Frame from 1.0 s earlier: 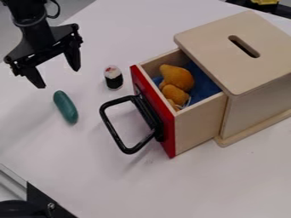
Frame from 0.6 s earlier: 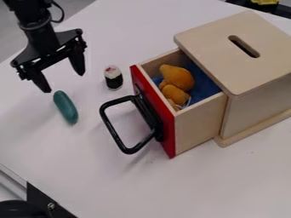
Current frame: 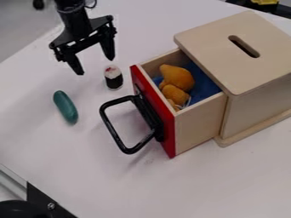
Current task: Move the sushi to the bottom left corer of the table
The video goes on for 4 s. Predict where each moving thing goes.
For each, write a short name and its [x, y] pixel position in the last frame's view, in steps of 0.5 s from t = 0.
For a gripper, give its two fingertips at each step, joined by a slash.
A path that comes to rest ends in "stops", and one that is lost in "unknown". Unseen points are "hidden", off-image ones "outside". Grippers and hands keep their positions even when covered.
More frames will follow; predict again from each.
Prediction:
sushi roll: [113, 78] [113, 78] [109, 81] [86, 77] [48, 68] [11, 59] [3, 74] [4, 85] [5, 86]
black robot gripper: [81, 75]/[112, 61] [95, 79]/[123, 66] [99, 87]/[121, 78] [79, 86]/[98, 78] [43, 77]/[60, 69] [7, 69]/[23, 60] [0, 84]/[15, 75] [0, 94]/[16, 82] [0, 94]/[17, 78]

